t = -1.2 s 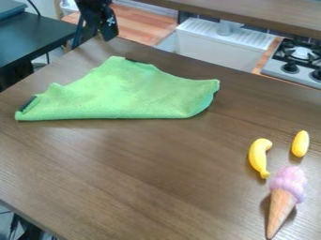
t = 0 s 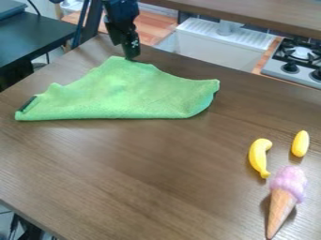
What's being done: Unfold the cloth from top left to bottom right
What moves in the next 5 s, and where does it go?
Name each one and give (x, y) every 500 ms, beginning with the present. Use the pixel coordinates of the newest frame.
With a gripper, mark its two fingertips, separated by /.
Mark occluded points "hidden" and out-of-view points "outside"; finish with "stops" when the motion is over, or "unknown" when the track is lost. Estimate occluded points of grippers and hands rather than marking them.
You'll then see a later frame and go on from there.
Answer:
green cloth: (124, 93) (124, 93) (124, 93) (124, 93) (124, 93) (125, 94) (126, 94) (126, 96) (126, 99) (126, 103) (119, 115)
black robot gripper: (133, 58)/(116, 45) (138, 62)/(122, 49) (143, 67)/(127, 53) (146, 70)/(131, 57) (143, 72)/(133, 62) (140, 71)/(137, 67) (137, 67)/(134, 64) (137, 80)/(134, 77) (140, 99)/(137, 96) (145, 117)/(142, 113) (153, 140)/(150, 136)

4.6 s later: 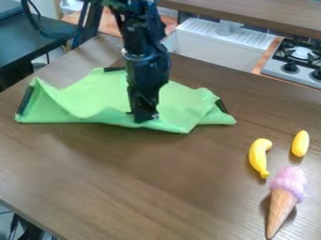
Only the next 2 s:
green cloth: (125, 104) (118, 118) (118, 124) (120, 128) (121, 133)
black robot gripper: (146, 122)/(143, 118) (155, 145)/(151, 141) (162, 161)/(159, 156) (162, 163)/(154, 154) (162, 166)/(149, 152)

